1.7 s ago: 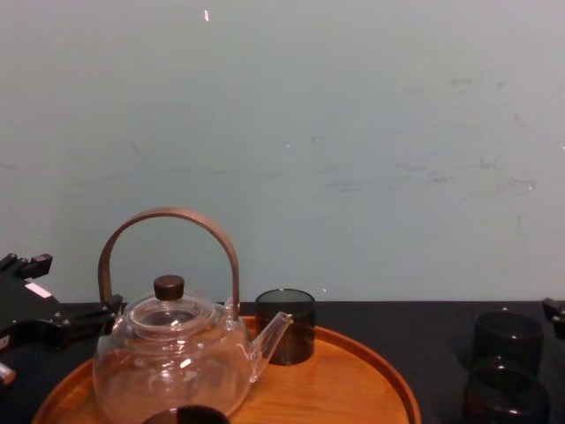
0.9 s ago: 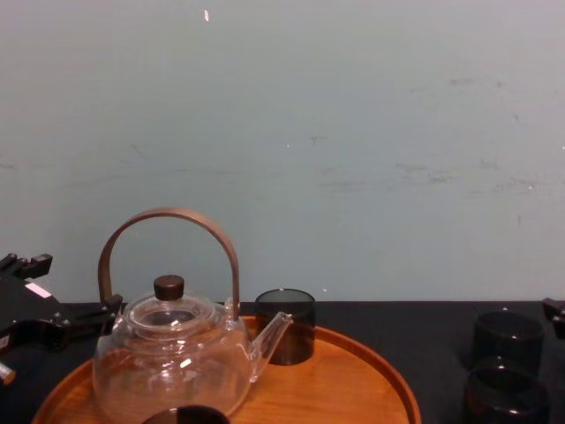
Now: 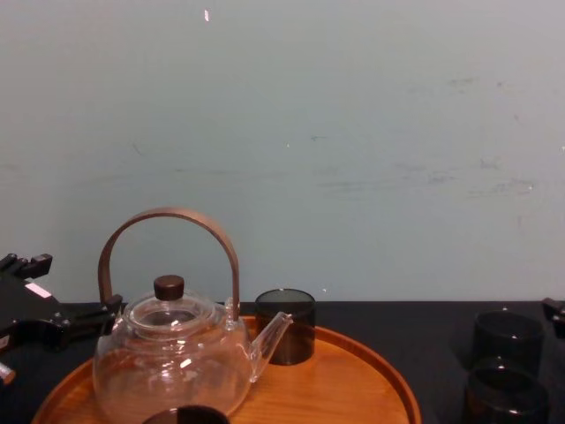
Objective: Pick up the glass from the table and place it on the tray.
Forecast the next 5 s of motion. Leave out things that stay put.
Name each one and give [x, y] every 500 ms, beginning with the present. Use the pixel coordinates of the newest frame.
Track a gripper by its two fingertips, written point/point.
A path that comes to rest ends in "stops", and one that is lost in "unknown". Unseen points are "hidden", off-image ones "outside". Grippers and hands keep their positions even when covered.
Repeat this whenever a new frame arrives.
smoky brown glass: [506, 409] [506, 409] [506, 409] [506, 409] [506, 409] [506, 409] [506, 409] [503, 408] [498, 407] [493, 405] [491, 404]
right gripper: [546, 307]/[563, 279] [551, 331]/[563, 300] [555, 354]/[563, 321] [537, 390]/[563, 352] [517, 415]/[563, 374] outside [503, 422]/[563, 402] [491, 422]/[552, 398] [472, 422]/[532, 392] [452, 422]/[512, 386] [450, 422]/[509, 385]

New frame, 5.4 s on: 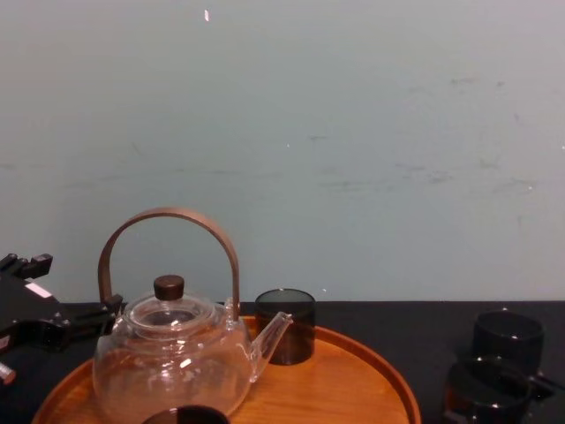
smoky brown glass: [487, 400] [457, 375] [392, 361] [338, 377] [311, 401] [300, 414] [293, 419] stops
right gripper: [448, 420]/[505, 381] [417, 387]/[474, 346] [354, 373]/[410, 327] [299, 392]/[354, 340] [272, 418]/[331, 368] [261, 422]/[319, 390] [254, 422]/[312, 399] [250, 422]/[310, 402] [254, 422]/[319, 406] [277, 422]/[343, 413] [318, 422]/[383, 422]

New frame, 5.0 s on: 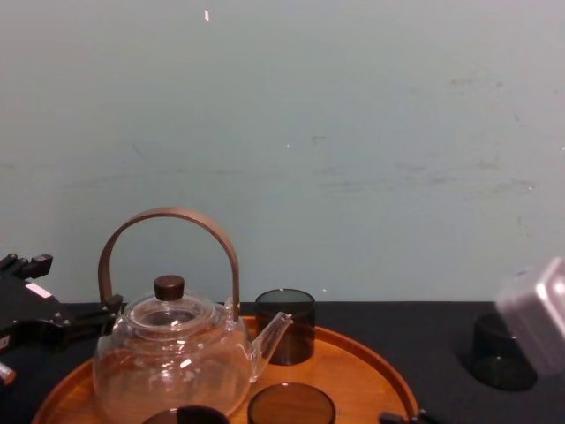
right gripper: [318, 422]/[383, 422] [388, 422]/[453, 413] [451, 422]/[513, 389] [501, 417]/[554, 374] [526, 388]/[563, 351] [519, 360]/[563, 327] [497, 352]/[556, 323] [480, 344]/[538, 318] [471, 338]/[528, 313] stops

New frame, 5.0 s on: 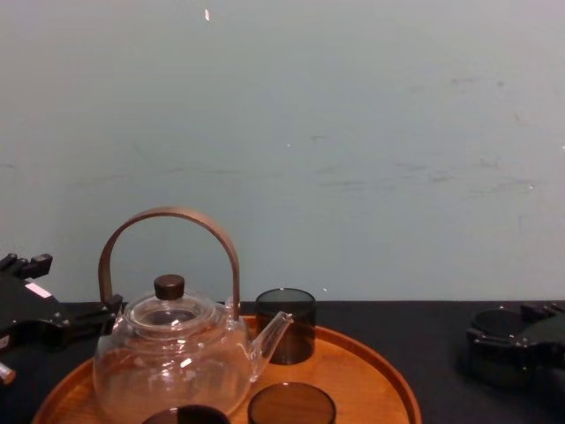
smoky gray glass: [502, 348] [497, 344] [466, 322] [427, 313] [391, 313] [360, 326] [348, 340] [348, 350] [350, 357] [350, 365] [350, 371]
right gripper: [471, 337]/[524, 312] [465, 334]/[518, 307] [433, 314]/[486, 281] [392, 306]/[445, 270] [356, 304]/[410, 269] [324, 319]/[378, 282] [311, 332]/[364, 294] [310, 342]/[364, 304] [313, 349]/[365, 312] [315, 357]/[366, 320] [315, 364]/[366, 327]

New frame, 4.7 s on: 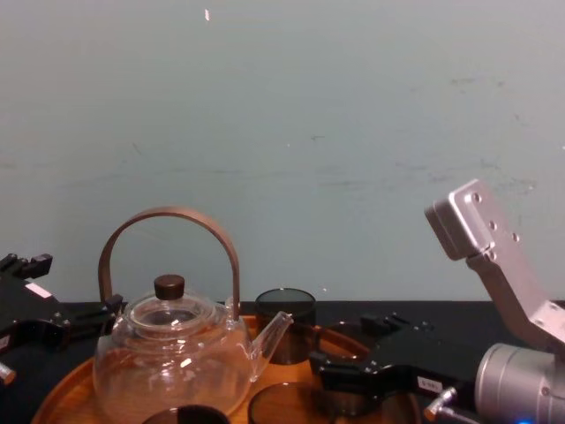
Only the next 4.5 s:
right gripper: [313, 361]/[365, 323] [316, 366]/[367, 329] [315, 368]/[368, 331] [323, 373]/[376, 333] [343, 382]/[394, 339] [361, 401]/[412, 353] [409, 391]/[463, 350] [487, 351]/[544, 316] [527, 326]/[563, 293] [523, 329]/[563, 297]

